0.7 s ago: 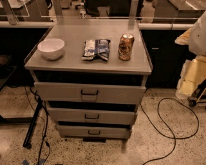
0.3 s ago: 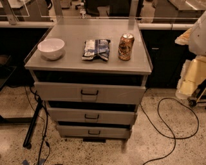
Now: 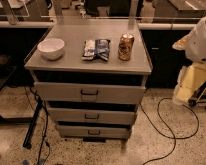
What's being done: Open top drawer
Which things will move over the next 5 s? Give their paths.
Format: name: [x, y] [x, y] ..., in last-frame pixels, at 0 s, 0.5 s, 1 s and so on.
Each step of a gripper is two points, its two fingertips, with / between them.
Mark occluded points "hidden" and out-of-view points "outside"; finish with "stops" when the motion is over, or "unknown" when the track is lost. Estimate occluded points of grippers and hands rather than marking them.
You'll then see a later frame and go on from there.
robot gripper: [173, 47]/[177, 102] [159, 61]/[161, 114] [153, 69]/[152, 120] [146, 74]/[143, 123] [135, 81]/[130, 128] [133, 84]/[128, 130] [130, 86]/[125, 129] [126, 86]/[121, 127] [122, 87]/[118, 124] [120, 85]/[117, 121] [119, 83]/[116, 118]

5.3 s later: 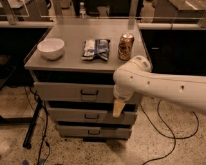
gray drawer with black handle: [90, 89] [90, 89] [90, 89] [90, 90] [89, 93] [88, 95] [88, 98] [88, 100] [88, 100] [87, 105] [85, 110]
robot gripper: [118, 82]/[116, 117] [118, 82]/[116, 116] [118, 81]/[116, 115] [119, 87]/[118, 123] [122, 92]/[121, 129] [125, 94]/[124, 130] [128, 96]/[126, 132] [130, 99]/[128, 135] [128, 102]/[127, 140] [130, 108]/[129, 147] [135, 117]/[133, 158]

